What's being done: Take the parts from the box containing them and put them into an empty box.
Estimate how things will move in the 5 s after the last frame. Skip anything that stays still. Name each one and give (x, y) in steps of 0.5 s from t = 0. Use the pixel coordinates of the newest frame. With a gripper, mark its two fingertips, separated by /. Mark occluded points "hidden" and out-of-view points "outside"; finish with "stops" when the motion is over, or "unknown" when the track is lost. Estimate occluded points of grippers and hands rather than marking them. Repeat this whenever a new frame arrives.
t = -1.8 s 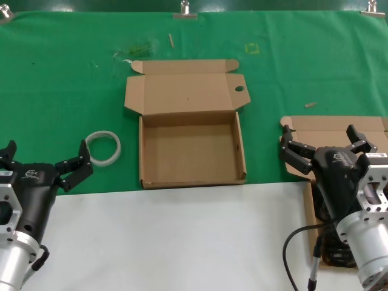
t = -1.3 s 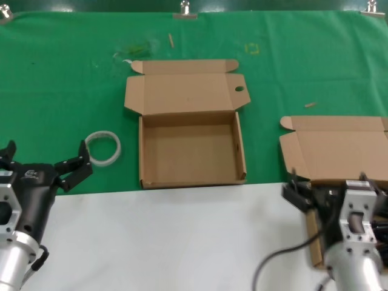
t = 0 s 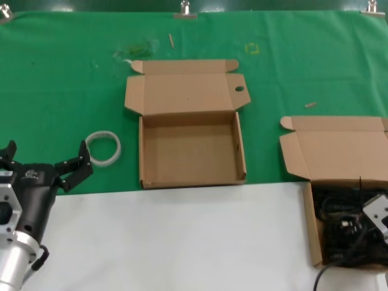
bundled black power cable: (354, 201) (355, 201) (355, 201) (356, 201) (351, 168) (320, 137) (206, 124) (209, 135) (217, 160) (220, 165) (220, 165)
robot's right gripper: (373, 232)/outside (365, 226)/outside (361, 223)/outside (361, 214)/(384, 201) (365, 197)/(376, 191) (302, 135)/(312, 130) (197, 133)/(205, 126) (200, 147)/(208, 140) (197, 148)/(210, 139) (193, 154)/(218, 135) (203, 143)/(248, 120)

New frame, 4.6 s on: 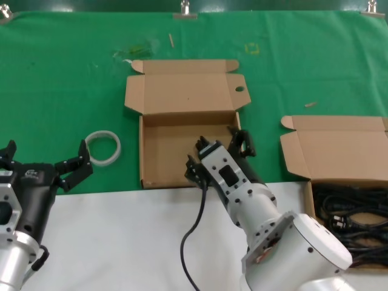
robot's right gripper: (193, 154)/(222, 132) (206, 140)/(256, 117) (228, 126)/(288, 111) (251, 119)/(314, 111) (272, 119)/(335, 117) (287, 127)/(349, 128) stops

